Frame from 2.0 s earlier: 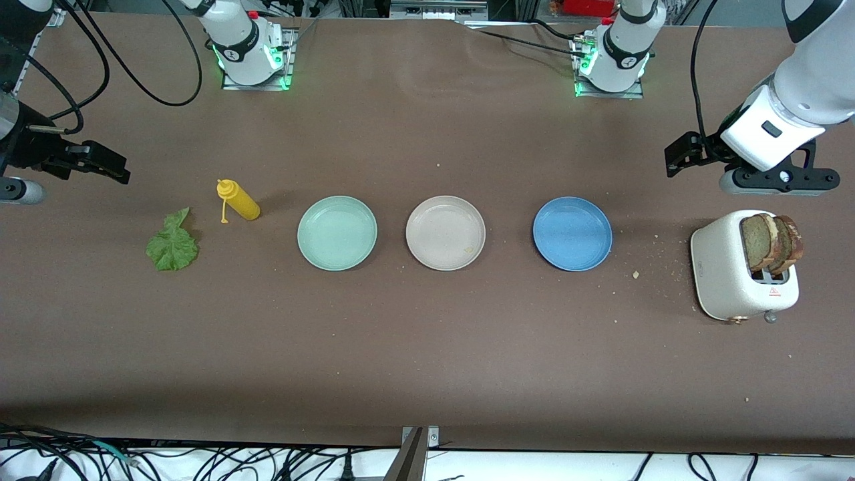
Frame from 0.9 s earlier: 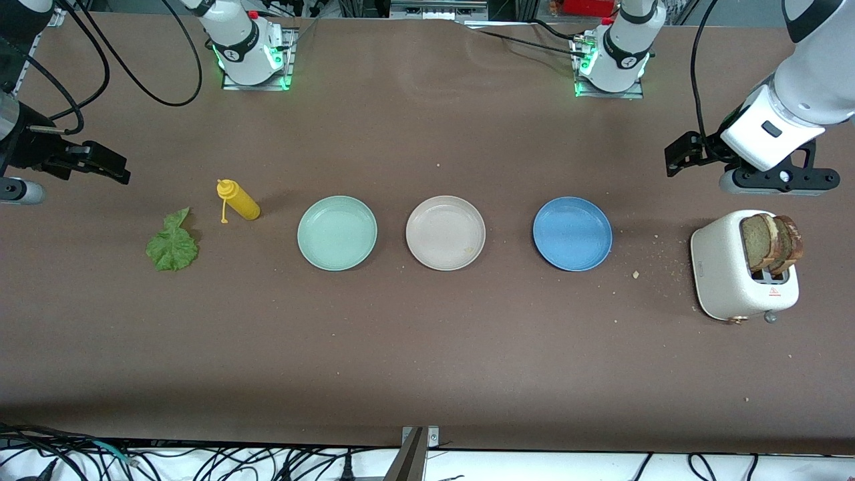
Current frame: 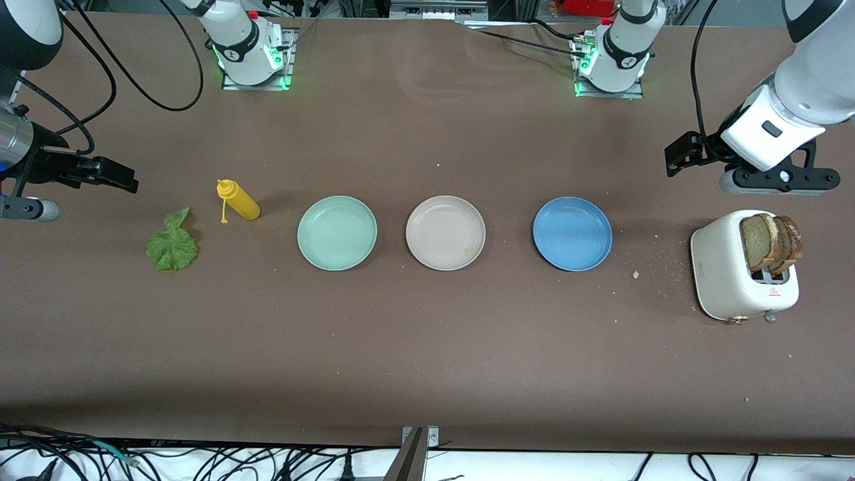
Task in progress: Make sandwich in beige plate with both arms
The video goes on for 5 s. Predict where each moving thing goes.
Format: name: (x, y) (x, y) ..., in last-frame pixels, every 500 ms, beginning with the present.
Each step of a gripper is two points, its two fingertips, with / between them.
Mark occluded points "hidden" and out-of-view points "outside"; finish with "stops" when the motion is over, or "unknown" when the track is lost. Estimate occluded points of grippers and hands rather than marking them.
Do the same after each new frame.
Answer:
robot's left gripper: (671, 171)/(724, 172) (671, 171)/(724, 172) (671, 171)/(724, 172) (671, 171)/(724, 172) (670, 170)/(724, 172) (670, 170)/(724, 172) (671, 170)/(724, 172) (717, 199)/(769, 196) (741, 237)/(790, 238) (742, 237)/(787, 238) (743, 235)/(777, 235)
robot's right gripper: (82, 183)/(133, 188) (80, 188)/(132, 192) (80, 190)/(132, 194) (81, 190)/(133, 195) (83, 193)/(134, 197) (89, 198)/(139, 202) stops

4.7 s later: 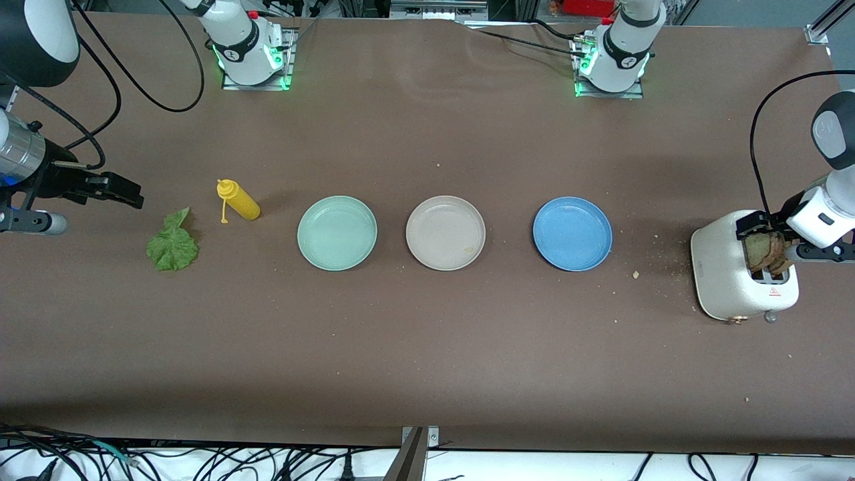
bread slice: (757, 242) (760, 239) (763, 236) (743, 230) (621, 211) (505, 209) (456, 219) (444, 223) (446, 227) stops
robot's left gripper: (739, 236)/(784, 236) (747, 234)/(772, 234) (761, 235)/(766, 235) (763, 212)/(768, 213) (635, 197)/(638, 199) (512, 200)/(514, 201) (461, 219)/(462, 220) (458, 219)/(461, 222) (469, 223)/(483, 243) (500, 233)/(525, 257) (566, 221)/(607, 242)
robot's right gripper: (87, 200)/(138, 204) (88, 199)/(139, 203) (88, 199)/(139, 203) (88, 199)/(139, 203) (85, 198)/(136, 203) (95, 198)/(143, 197) (116, 211)/(152, 190) (152, 207)/(174, 175) (185, 205)/(197, 169) (208, 212)/(216, 177) (224, 215)/(231, 182)

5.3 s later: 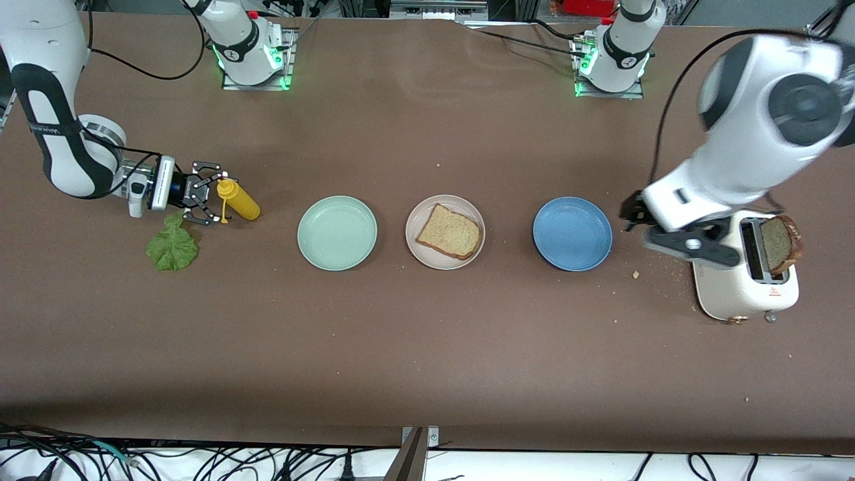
yellow mustard bottle: (239, 200) (239, 202) (238, 227) (284, 241) (327, 228) (366, 215) (369, 218) (371, 222) (350, 226) (302, 232) (255, 237)
robot's left gripper: (632, 226)/(683, 241) (679, 177)/(733, 185) (681, 172)/(735, 179) (685, 164)/(738, 170) stops
robot's right gripper: (232, 215)/(238, 182) (248, 217)/(253, 188) (254, 235)/(256, 224) (292, 249)/(294, 244) (334, 243)/(337, 238) (367, 225)/(369, 221) (374, 231)/(375, 228) (374, 233)/(375, 230) (346, 241)/(349, 237) (284, 257)/(288, 251) (252, 258)/(254, 252)

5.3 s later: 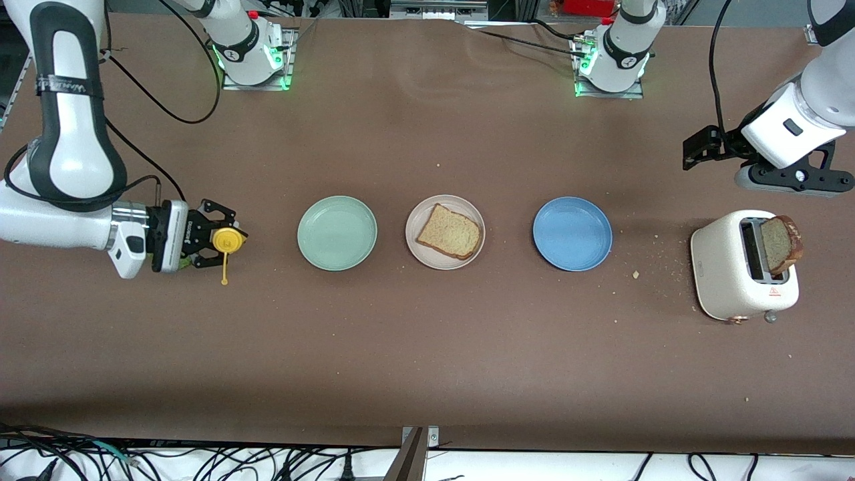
yellow mustard bottle: (228, 240) (231, 214) (233, 200) stops
robot's right gripper: (248, 240)/(249, 234) (254, 214)/(255, 209) (245, 199)/(245, 193) (252, 203)/(252, 198) (252, 208)/(254, 195) (246, 218)/(250, 187) (231, 223)/(236, 190) (190, 231)/(197, 197) (142, 255)/(154, 220) (122, 251)/(145, 222) (100, 236)/(139, 225)

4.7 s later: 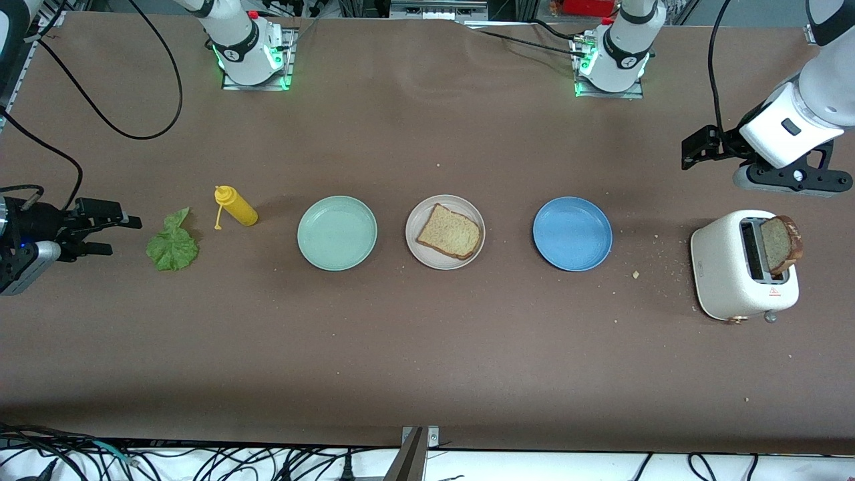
green lettuce leaf: (172, 243) (172, 243) (172, 243) (172, 243) (172, 243) (173, 242) (176, 239) (161, 242) (148, 224) (231, 224) (326, 226)
robot's right gripper: (113, 248)/(140, 224) (98, 239)/(143, 232) (116, 248)/(159, 247) (148, 238)/(185, 239) (149, 237)/(184, 239) (149, 243)/(184, 246) (165, 247)/(176, 247) (154, 250)/(157, 250) (135, 234)/(139, 234) (206, 210)/(210, 211) (348, 211)/(351, 213)

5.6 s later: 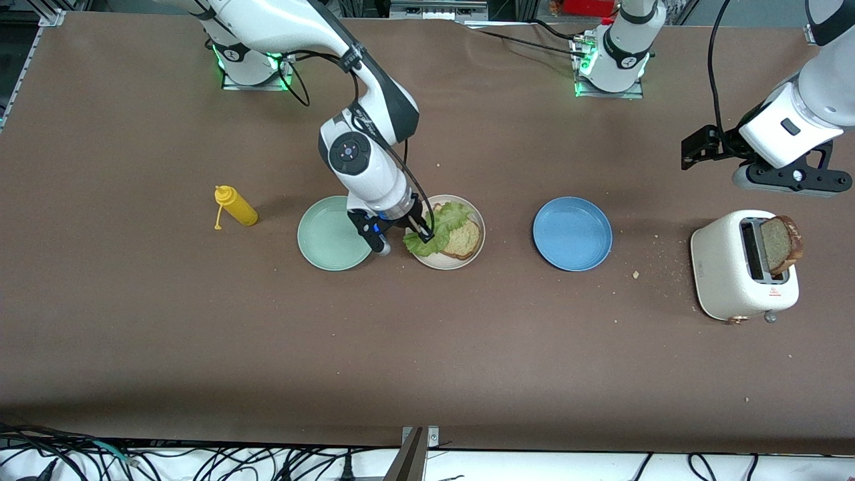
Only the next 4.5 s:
bread slice: (782, 244) (782, 244) (782, 244) (782, 244) (779, 244) (784, 243) (769, 226) (682, 211) (561, 206) (477, 226)
robot's left gripper: (685, 164)/(738, 170) (707, 184)/(760, 186) (753, 235)/(802, 230) (766, 246)/(803, 242) (776, 245)/(794, 243) (789, 242)/(794, 242) (799, 216)/(804, 216) (700, 204)/(704, 205) (571, 201)/(574, 202) (483, 224)/(485, 225)
robot's right gripper: (424, 230)/(426, 233) (432, 230)/(434, 233) (439, 229)/(440, 231) (436, 222)/(448, 242) (375, 209)/(400, 236) (224, 220)/(264, 234) (136, 232)/(182, 236) (125, 224)/(173, 228) stops

